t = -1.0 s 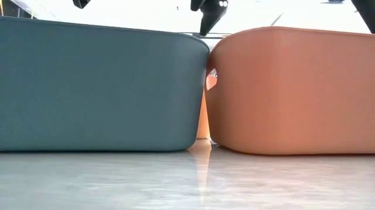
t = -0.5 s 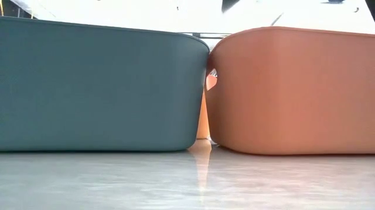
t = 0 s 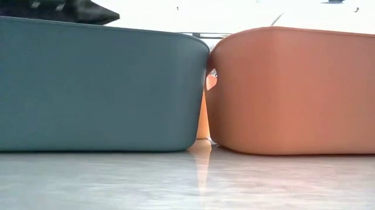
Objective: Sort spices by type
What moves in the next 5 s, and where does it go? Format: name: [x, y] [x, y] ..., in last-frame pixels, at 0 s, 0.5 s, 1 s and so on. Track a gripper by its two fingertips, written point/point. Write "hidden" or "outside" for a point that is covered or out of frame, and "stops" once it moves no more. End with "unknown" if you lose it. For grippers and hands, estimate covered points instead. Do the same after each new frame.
left gripper: [120, 17]/[119, 15] [96, 44]/[95, 42] [96, 49]/[95, 47] [96, 49]/[95, 47] [96, 49]/[95, 47] [96, 49]/[95, 47] [96, 49]/[95, 47] [96, 49]/[95, 47] [96, 50]/[94, 48] stops
right gripper: outside outside [287, 12]/[286, 10] [291, 11]/[291, 9] [303, 22]/[302, 20] [301, 45]/[301, 43] [301, 47]/[301, 45] [303, 49]/[303, 47] [308, 35]/[308, 33] [313, 37]/[313, 35] [316, 38]/[316, 36]

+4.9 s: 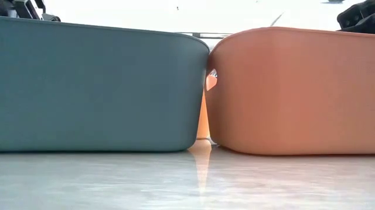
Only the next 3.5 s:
left gripper: [94, 49]/[93, 47] [89, 57]/[88, 54] [85, 63]/[84, 61] stops

